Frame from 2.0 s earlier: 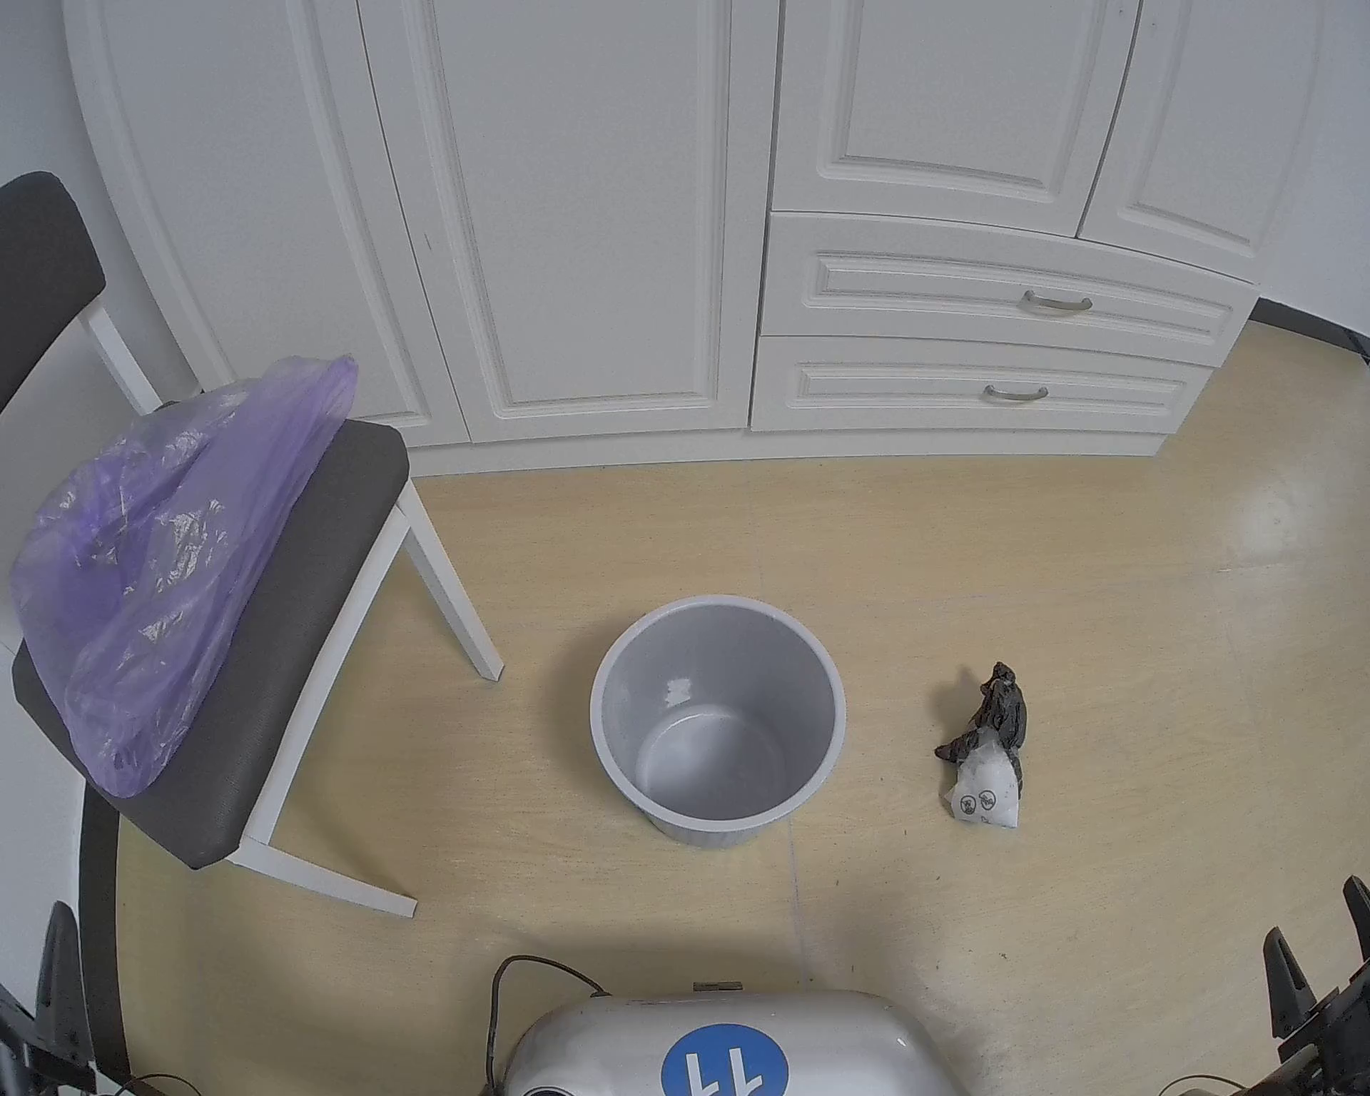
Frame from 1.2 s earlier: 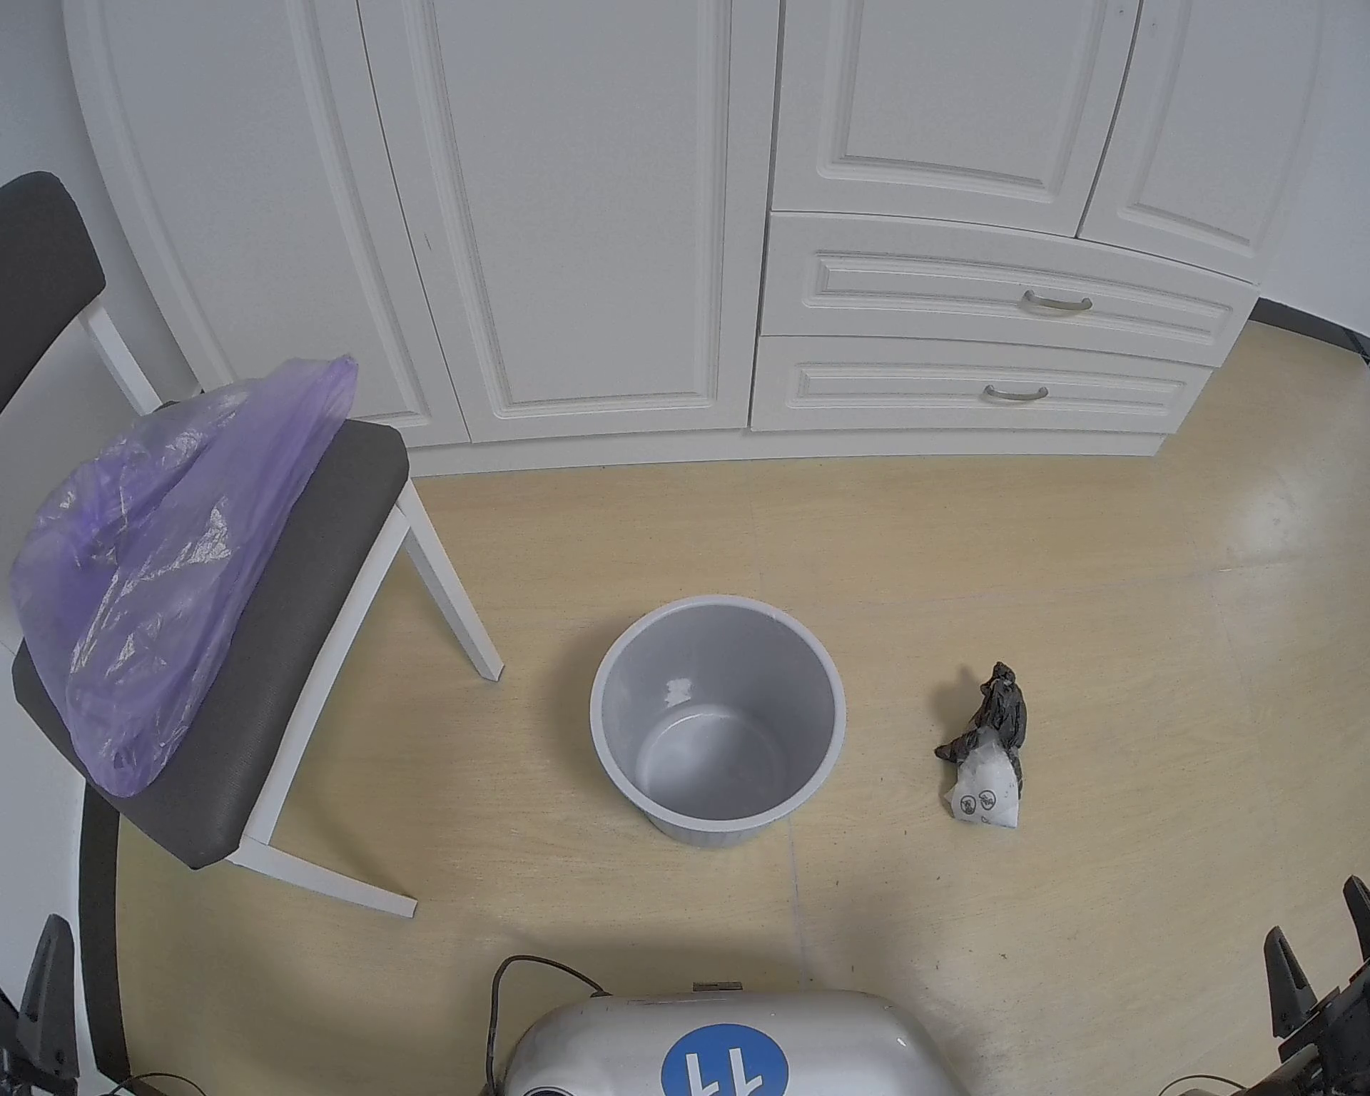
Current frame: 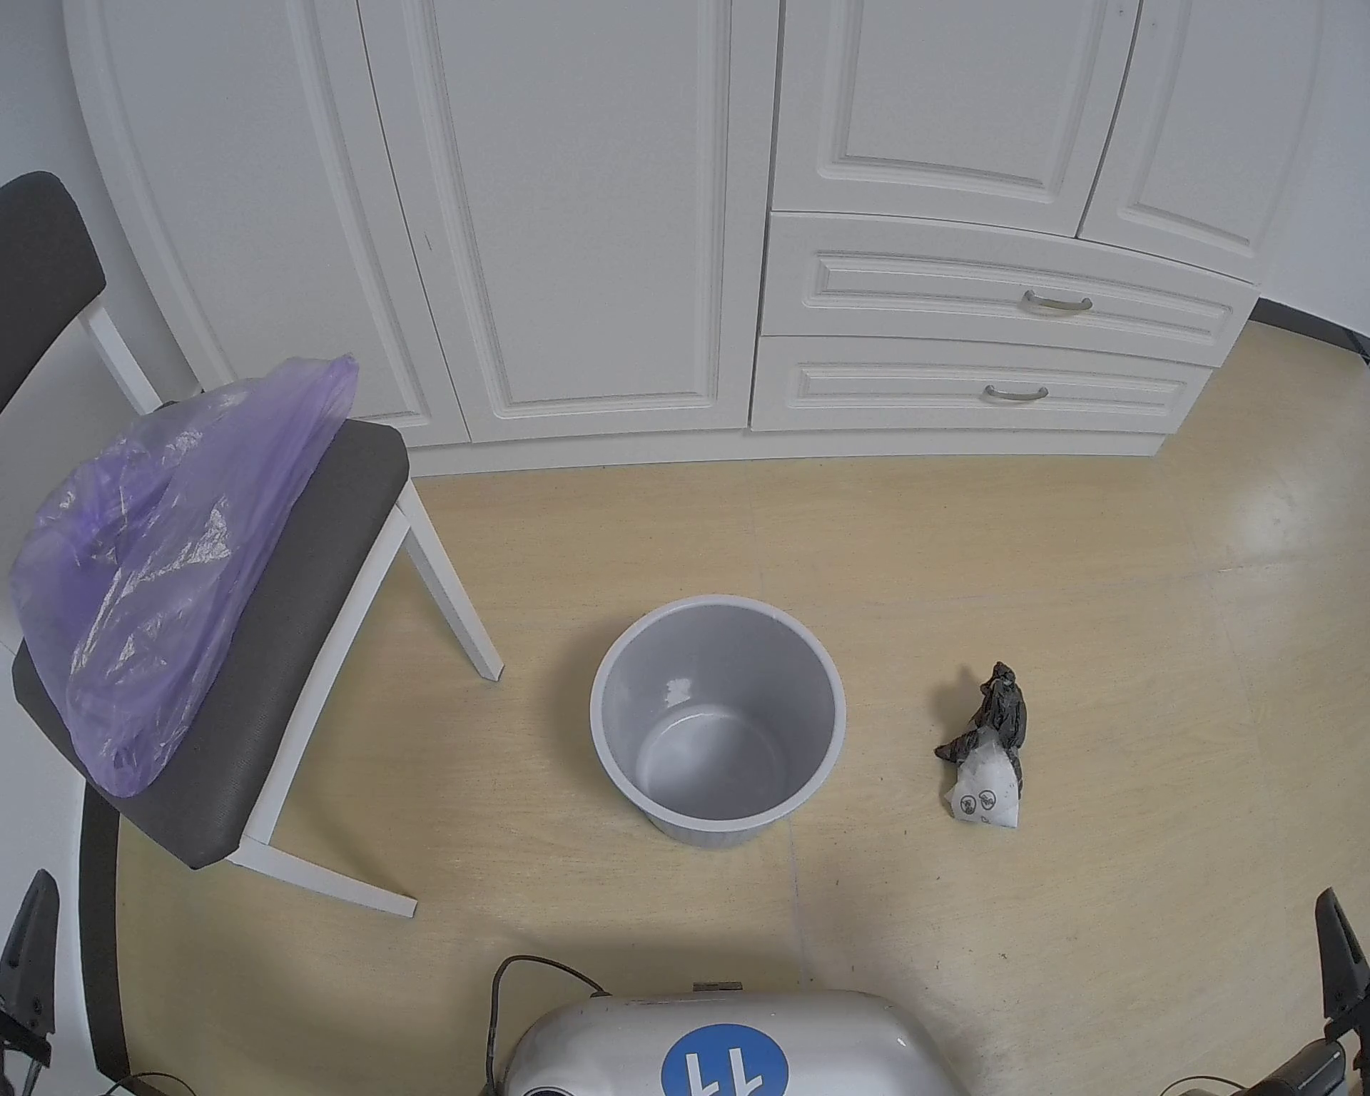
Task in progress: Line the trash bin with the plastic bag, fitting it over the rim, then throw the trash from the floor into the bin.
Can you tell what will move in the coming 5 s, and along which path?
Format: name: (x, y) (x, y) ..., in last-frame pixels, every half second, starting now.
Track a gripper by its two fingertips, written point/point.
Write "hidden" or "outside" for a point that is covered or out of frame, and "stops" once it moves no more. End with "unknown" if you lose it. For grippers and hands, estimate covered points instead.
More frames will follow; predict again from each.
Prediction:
robot's left gripper: outside/(51, 880) outside/(71, 856) (21, 776)/(113, 839) (54, 768)/(149, 829) (67, 770)/(168, 834) (59, 700)/(162, 742) (70, 678)/(184, 752) (56, 616)/(167, 717) (86, 586)/(192, 689) (94, 621)/(190, 729) (55, 651)/(149, 756)
robot's right gripper: (1327, 893)/outside (1317, 889)/outside (1321, 838)/(1366, 779) (1331, 638)/outside (1290, 566)/(1337, 554) (1228, 583)/(1290, 584) (1201, 598)/(1277, 596) (1229, 596)/(1320, 574) (1213, 593)/(1310, 563) (1212, 620)/(1310, 581) (1213, 649)/(1311, 599)

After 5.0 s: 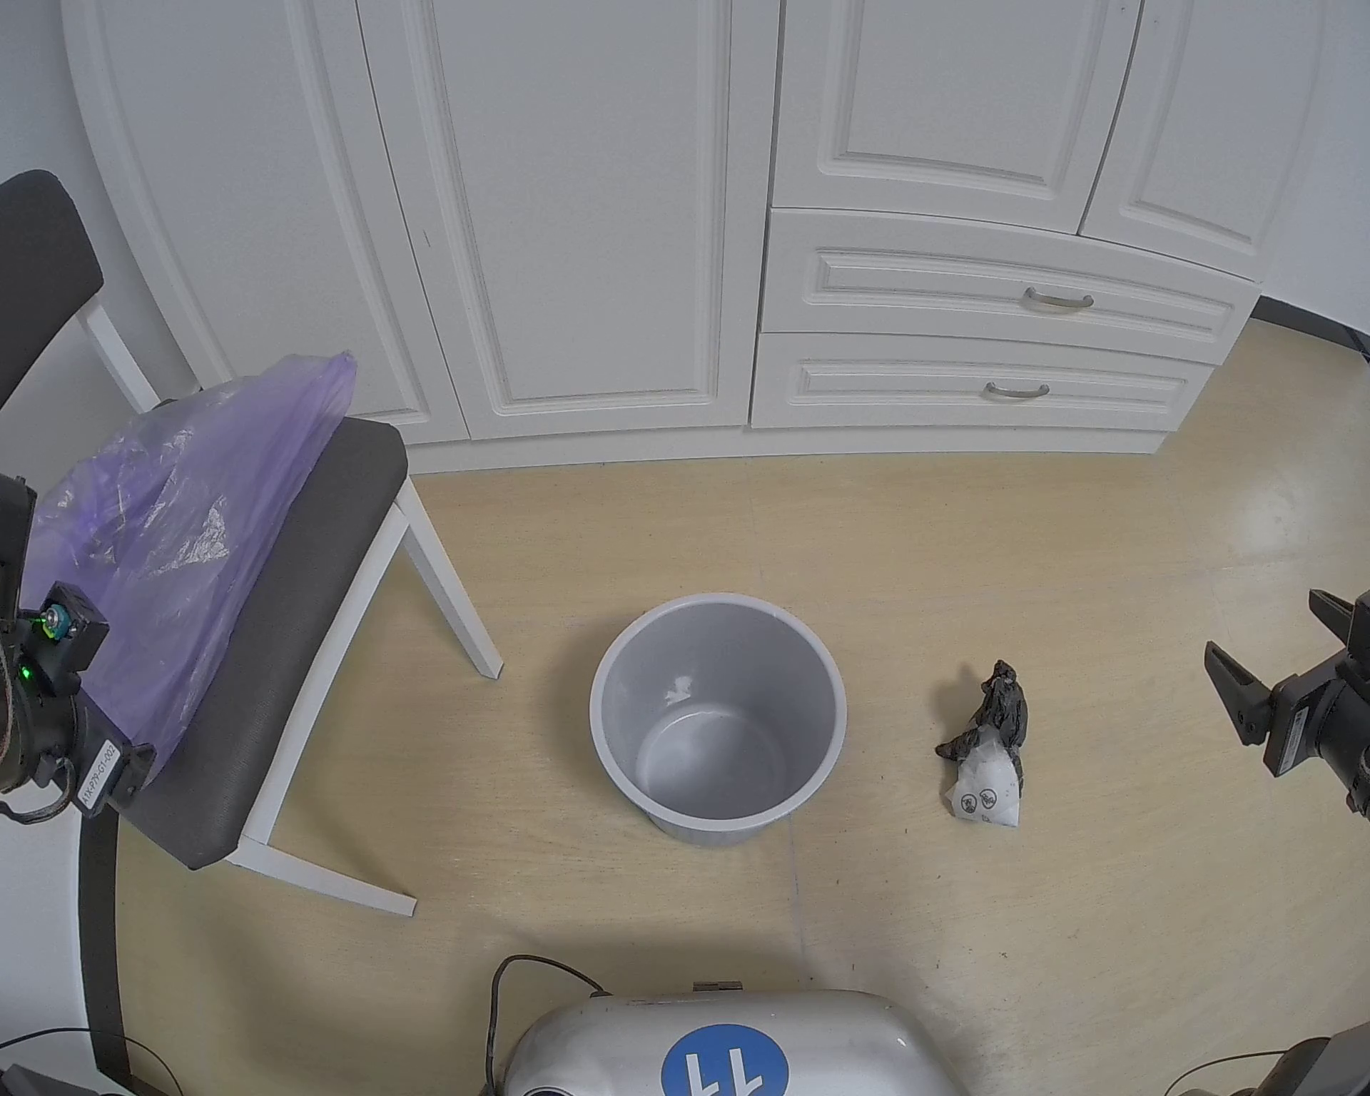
purple plastic bag: (171, 557) (171, 557) (171, 557) (171, 557) (171, 557) (173, 554) (180, 542) (187, 529) (240, 518) (351, 535) (552, 612)
robot's left gripper: (55, 651)/(149, 756) (49, 667)/(140, 777) (63, 668)/(144, 787) (58, 644)/(141, 753) (66, 622)/(153, 723) (54, 629)/(141, 727) (99, 669)/(103, 674) (97, 671)/(103, 676) (132, 648)/(138, 653) (268, 619)/(275, 626) (459, 680)/(467, 691)
robot's right gripper: (1213, 649)/(1311, 599) (1210, 660)/(1309, 608) (1203, 670)/(1301, 617) (1201, 671)/(1300, 617) (1205, 668)/(1304, 615) (1203, 671)/(1301, 617) (1203, 672)/(1302, 618) (1202, 677)/(1300, 622) (1205, 671)/(1304, 616) (1214, 645)/(1311, 596) (1214, 635)/(1308, 582)

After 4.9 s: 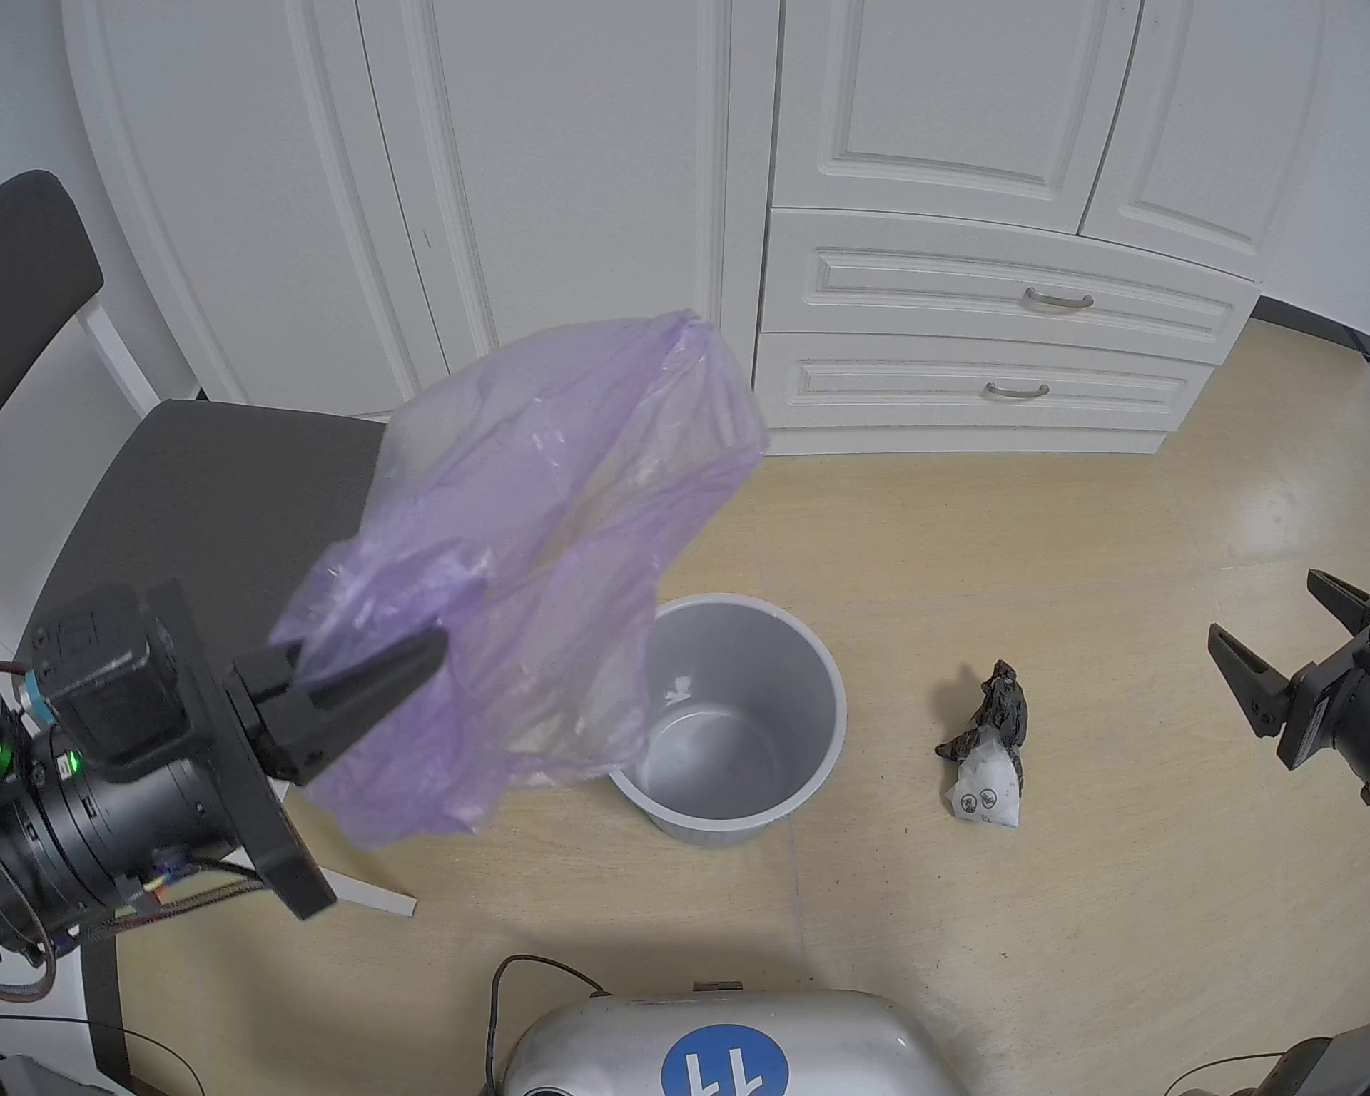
purple plastic bag: (524, 569) (664, 781) (659, 823) (656, 865) (677, 902) (681, 930) (667, 906) (655, 916) (696, 972) (720, 1002) (750, 1020)
robot's left gripper: (434, 640)/(442, 651) (504, 875)/(506, 890) (507, 842)/(507, 852) (528, 867)/(527, 878) (551, 1015)/(549, 1029) (555, 1017)/(554, 1030) (532, 860)/(532, 872) (548, 950)/(547, 963) outside outside outside
robot's right gripper: (1216, 631)/(1310, 579) (1193, 641)/(1285, 595) (1144, 656)/(1234, 617) (1020, 598)/(1107, 613) (915, 613)/(1005, 641) (883, 709)/(979, 708) (936, 855)/(1017, 799) (870, 786)/(954, 754) (858, 823)/(936, 790) (849, 839)/(923, 799) (857, 893)/(918, 837)

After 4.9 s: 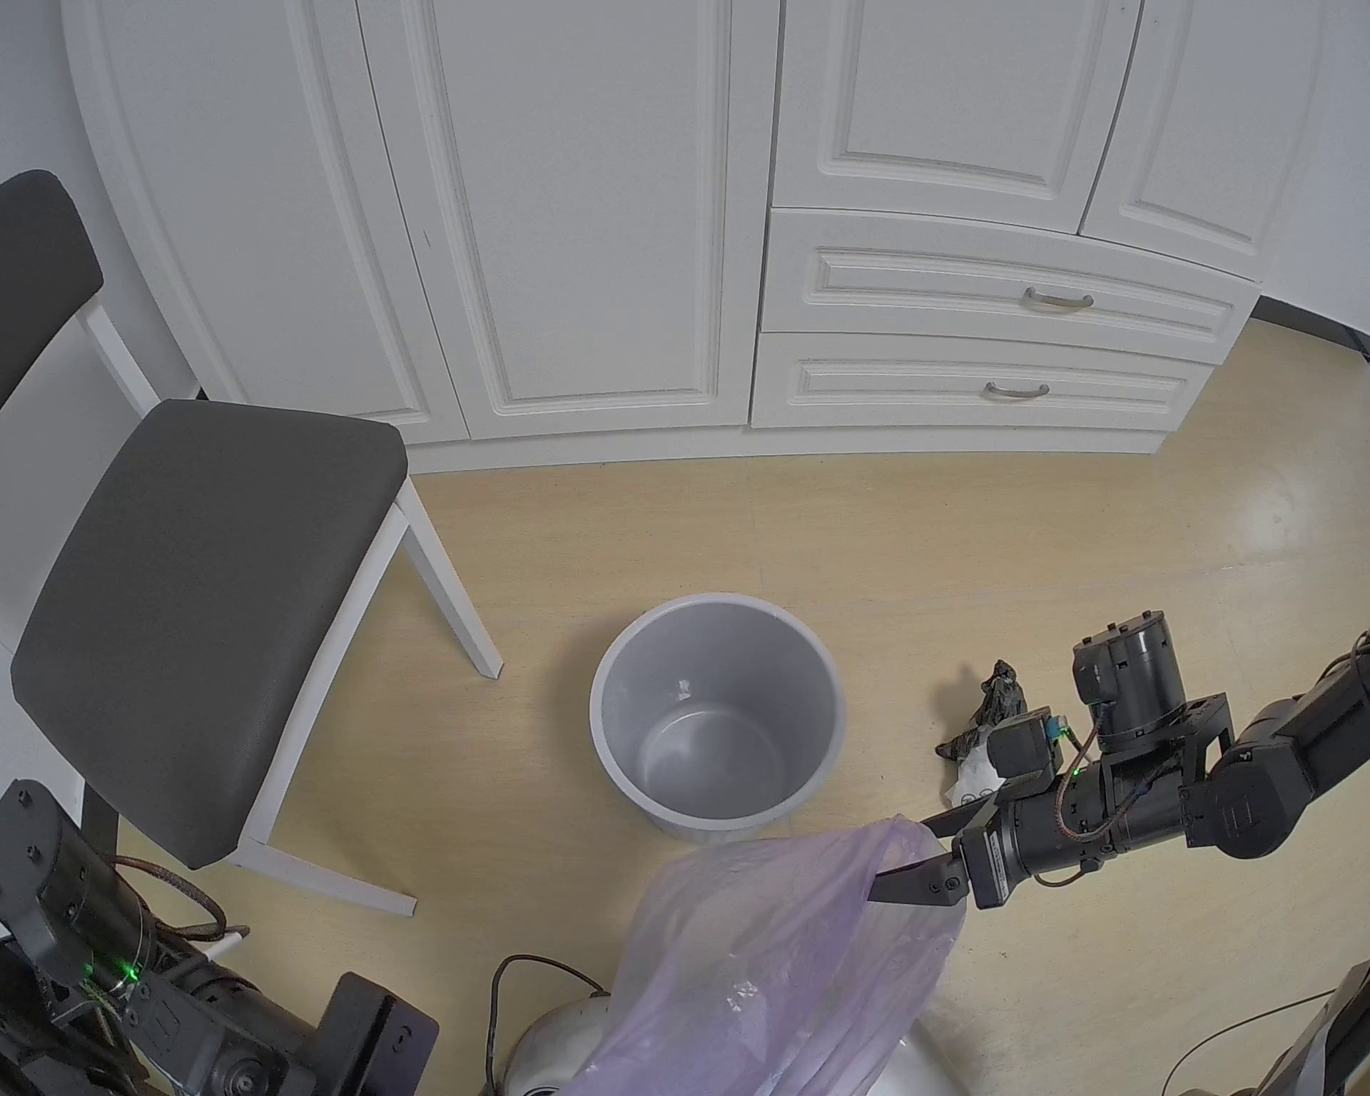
purple plastic bag: (749, 1019) (753, 1023) (723, 980) (740, 822) (751, 721) (739, 834) (741, 867) (753, 837) (766, 806) (771, 752) (771, 681)
robot's left gripper: outside outside outside (619, 874)/(620, 882) (568, 732)/(570, 737) (548, 971)/(545, 980) (550, 973)/(547, 982) (563, 937)/(561, 945) (601, 843)/(602, 850) (638, 729)/(641, 732) (620, 688)/(624, 689)
robot's right gripper: (858, 889)/(919, 833) (858, 881)/(911, 837) (881, 765)/(885, 763) (944, 586)/(948, 587) (997, 536)/(1001, 537) (980, 623)/(985, 622) (972, 658)/(977, 657) (967, 671)/(972, 669) (981, 654)/(986, 652) (1033, 560)/(1039, 559) (996, 486)/(1002, 487)

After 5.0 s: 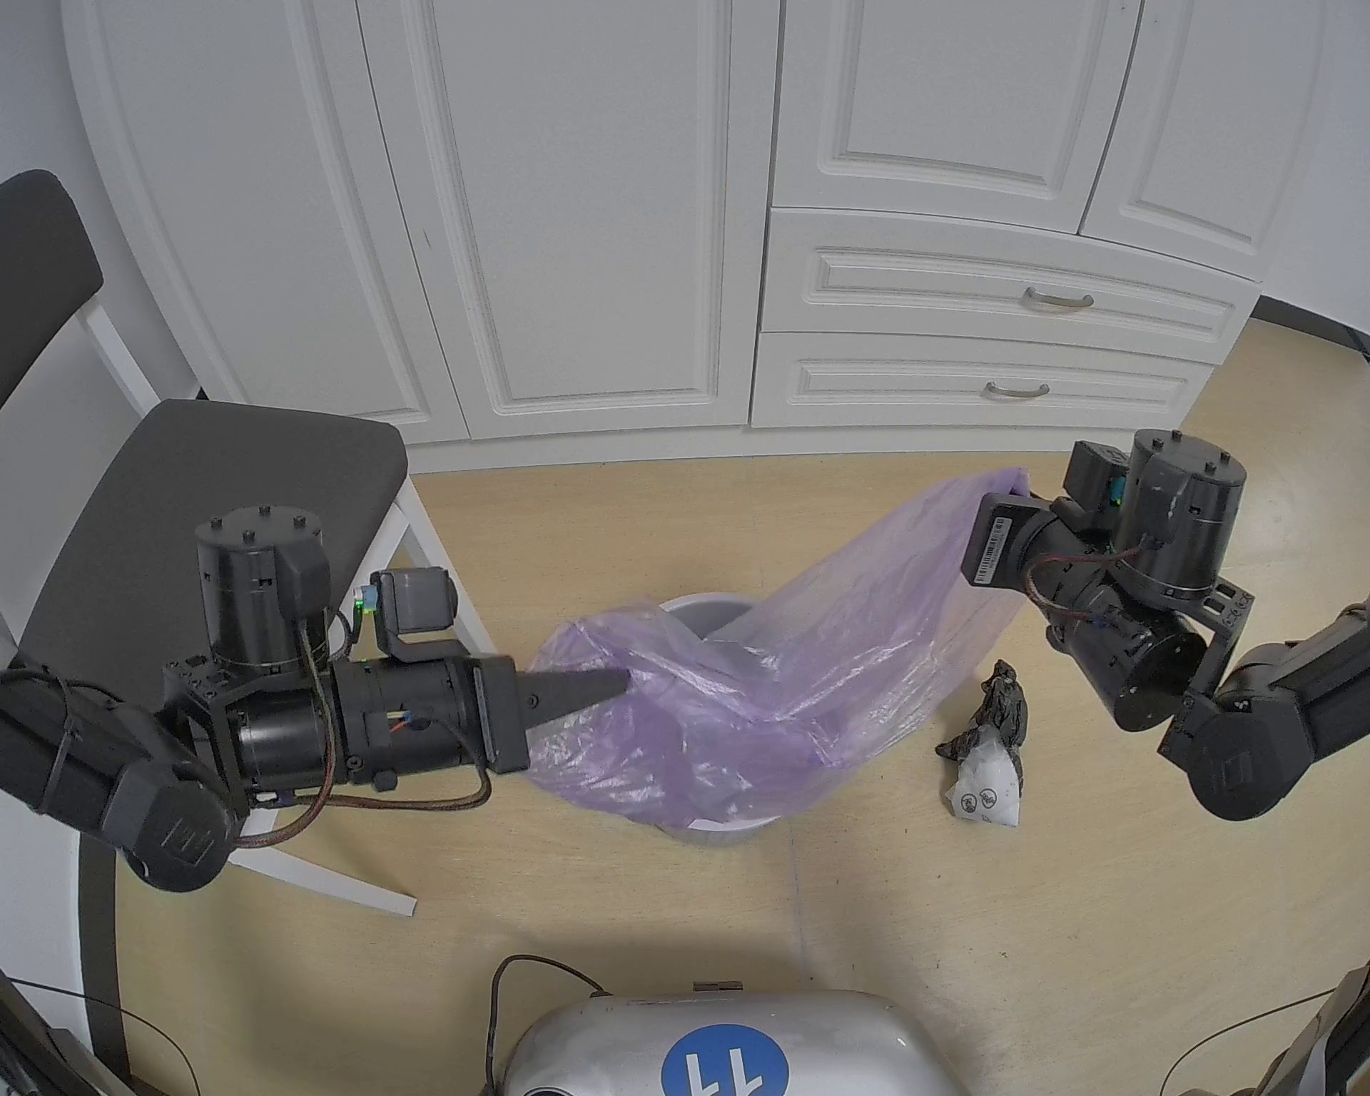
purple plastic bag: (771, 681) (776, 724) (778, 750) (776, 753) (773, 744) (771, 728) (771, 709) (788, 724) (775, 720) (762, 716) (749, 713)
robot's left gripper: (620, 688)/(624, 689) (605, 705)/(623, 707) (525, 781)/(614, 821) (544, 833)/(624, 918) (571, 804)/(666, 857) (577, 829)/(654, 869) (610, 831)/(616, 833) (608, 792)/(614, 795) (589, 751)/(595, 754) (561, 699)/(567, 701) (546, 678)/(553, 678)
robot's right gripper: (996, 486)/(1002, 487) (977, 500)/(983, 501) (952, 559)/(958, 559) (943, 563)/(950, 563) (943, 556)/(950, 556) (958, 538)/(965, 538) (978, 536)/(984, 536) (988, 565)/(994, 564) (991, 589)/(997, 587) (999, 624)/(1005, 622) (1001, 625)/(1008, 623)

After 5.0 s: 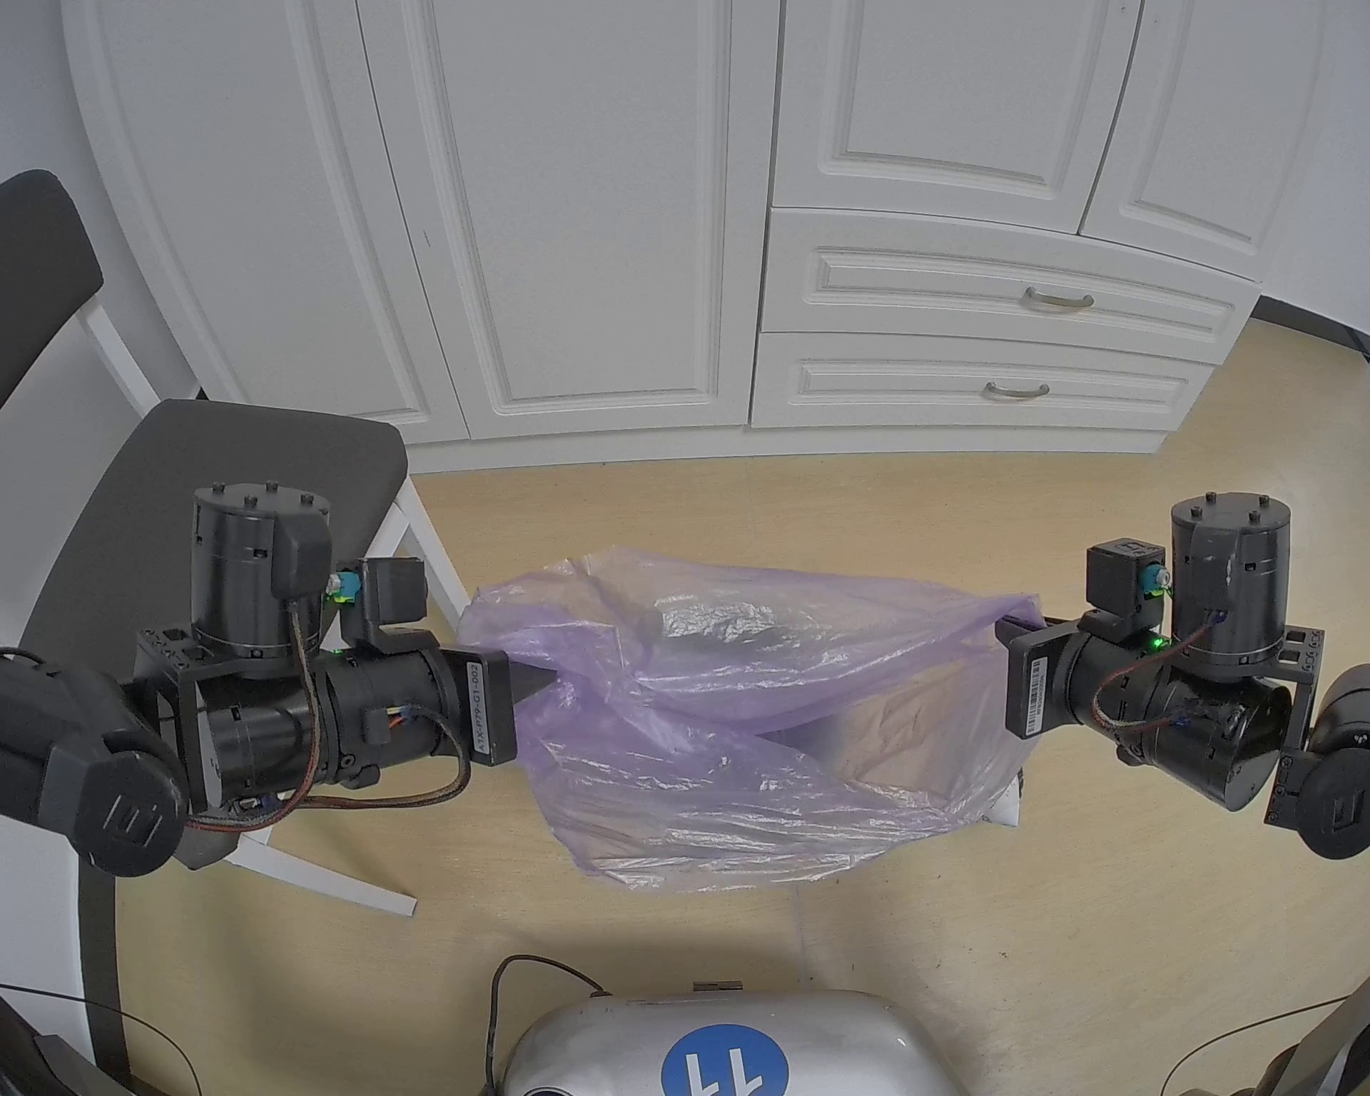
purple plastic bag: (749, 713) (744, 699) (743, 656) (741, 599) (762, 624) (786, 663) (785, 669) (768, 655) (758, 637) (763, 647) (771, 655)
robot's left gripper: (546, 678)/(553, 678) (542, 665)/(548, 666) (533, 621)/(539, 622) (486, 555)/(493, 555) (483, 558)/(490, 559) (518, 587)/(526, 588) (563, 590)/(570, 592) (540, 593)/(547, 594) (523, 569)/(530, 570) (525, 578)/(533, 580) (535, 584)/(543, 585)
robot's right gripper: (1001, 625)/(1008, 623) (998, 608)/(1004, 607) (1003, 577)/(1009, 576) (1064, 486)/(1070, 487) (1115, 526)/(1121, 525) (1090, 563)/(1096, 562) (1031, 549)/(1038, 549) (1026, 545)/(1032, 544) (1025, 525)/(1031, 525) (1024, 540)/(1030, 539) (1065, 599)/(1071, 596)

